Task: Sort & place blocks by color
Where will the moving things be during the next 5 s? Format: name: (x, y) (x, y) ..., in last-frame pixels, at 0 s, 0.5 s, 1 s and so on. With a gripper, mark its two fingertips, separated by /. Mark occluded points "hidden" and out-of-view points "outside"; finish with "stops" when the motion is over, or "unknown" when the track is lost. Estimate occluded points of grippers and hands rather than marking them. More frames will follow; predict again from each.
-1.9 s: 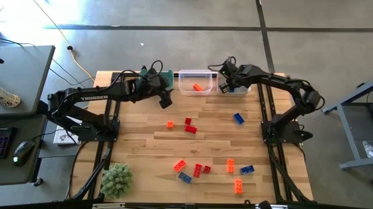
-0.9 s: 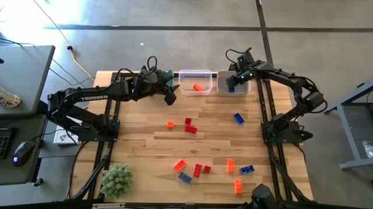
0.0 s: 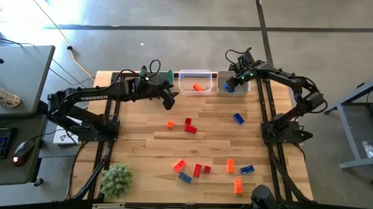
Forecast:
small orange brick: (170, 124) (170, 124) (170, 124) (170, 124) (170, 124) (170, 124) hidden (182, 111) hidden hidden hidden
robot's left gripper: (174, 87)/(179, 93) (172, 94)/(176, 101) (170, 104)/(173, 112) (171, 117)/(171, 125) (170, 120)/(169, 128) (171, 121)/(170, 128) (174, 120)/(173, 124) (188, 97)/(189, 101) (188, 77)/(190, 80) stops
robot's right gripper: (228, 85)/(231, 83) (227, 78)/(232, 76) (223, 87)/(228, 85) (217, 95)/(223, 92) (216, 98)/(221, 95) (216, 99)/(221, 95) (215, 98)/(220, 95) (217, 91)/(221, 88) (214, 81)/(219, 78) (213, 78)/(218, 75) (218, 88)/(223, 84)

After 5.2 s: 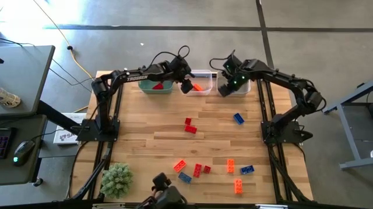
blue brick: (247, 170) (247, 170) (247, 170) (247, 170) hidden hidden hidden (245, 169) (244, 167) (233, 161) hidden
robot's left gripper: (186, 75)/(190, 82) (191, 77)/(195, 86) (188, 88)/(189, 97) (190, 93)/(190, 102) (191, 97)/(192, 106) (186, 105)/(189, 115) (184, 118)/(186, 128) (184, 125)/(186, 135) (185, 124)/(186, 134) (190, 118)/(189, 128) (192, 117)/(189, 126)
robot's right gripper: (223, 94)/(227, 91) (231, 112)/(236, 108) (237, 138)/(241, 132) (246, 157)/(248, 148) (251, 175)/(248, 164) (250, 174)/(247, 164) (251, 173)/(248, 163) (249, 170)/(248, 164) (248, 169)/(247, 165) (236, 166)/(237, 162) (223, 146)/(226, 143)

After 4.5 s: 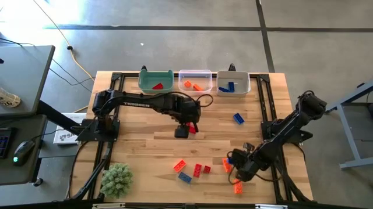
long red brick: (191, 129) (191, 129) (191, 129) (191, 129) (191, 129) (191, 129) (191, 130) (191, 131) (194, 124) (199, 108) hidden
blue brick: (233, 161) hidden hidden hidden hidden (235, 76) (233, 80) (235, 84) (238, 88) stops
robot's left gripper: (190, 118)/(189, 128) (192, 117)/(189, 126) (192, 118)/(189, 127) (194, 119)/(191, 129) (195, 120)/(192, 129) (195, 124)/(192, 133) (194, 127)/(191, 135) (193, 129)/(191, 132) (196, 125)/(194, 129) (199, 104)/(199, 108) (181, 81)/(182, 84)
robot's right gripper: (236, 166)/(237, 162) (223, 146)/(226, 143) (231, 122)/(234, 119) (238, 101)/(241, 98) (237, 86)/(240, 83) (237, 83)/(240, 81) (234, 85)/(237, 83) (233, 86)/(239, 83) (235, 84)/(240, 80) (237, 81)/(242, 77) (237, 81)/(241, 77)

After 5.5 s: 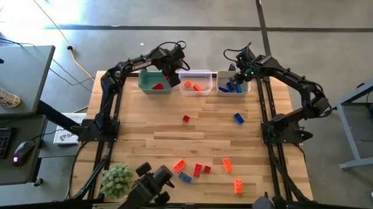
long red brick: (166, 75) (162, 73) (158, 73) (157, 77) (157, 81) (156, 84) (156, 87) hidden hidden hidden hidden
green bin: (156, 82) (153, 86) (152, 88) (152, 88) (152, 88) (152, 88) (152, 88) (152, 87) (152, 86) (152, 84) (151, 83)
robot's left gripper: (170, 74)/(171, 77) (163, 72)/(165, 75) (160, 70)/(162, 74) (160, 77)/(163, 80) (154, 76)/(158, 81) (156, 81)/(160, 86) (161, 88)/(165, 94) (160, 104)/(164, 111) (150, 110)/(154, 116) (145, 102)/(149, 108) (141, 94)/(145, 100)
robot's right gripper: (236, 80)/(242, 78) (234, 87)/(239, 86) (233, 87)/(238, 86) (230, 90)/(236, 89) stops

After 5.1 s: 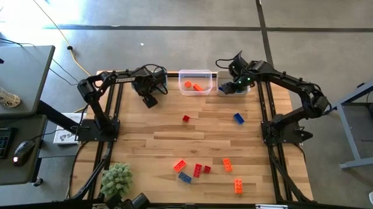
robot's left gripper: (141, 94)/(145, 100) (150, 94)/(154, 100) (153, 94)/(156, 100) (157, 100)/(160, 106) (160, 102)/(163, 109) stops
robot's right gripper: (227, 93)/(232, 91) (224, 106)/(229, 104) (229, 116)/(235, 113) (247, 124)/(251, 120) (247, 124)/(251, 120) (236, 115)/(243, 112) (237, 122)/(244, 118) (237, 122)/(240, 121) (225, 99)/(228, 97) (229, 71)/(233, 70) (229, 84)/(233, 83)

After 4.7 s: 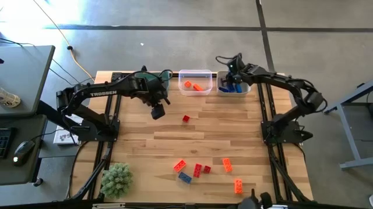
robot's left gripper: (161, 102)/(163, 109) (162, 103)/(164, 110) (162, 101)/(164, 108) (163, 107)/(168, 113) (166, 120)/(172, 126) (168, 132)/(173, 139) (173, 146)/(177, 154) (177, 153)/(181, 161) (178, 159)/(182, 168) (179, 159)/(183, 167) (181, 162)/(185, 171)
robot's right gripper: (229, 79)/(232, 78) (228, 85)/(233, 83) (223, 84)/(230, 82) (221, 75)/(229, 71) (219, 75)/(227, 72) (216, 78)/(224, 75) (211, 85)/(219, 83) (209, 90)/(217, 88) stops

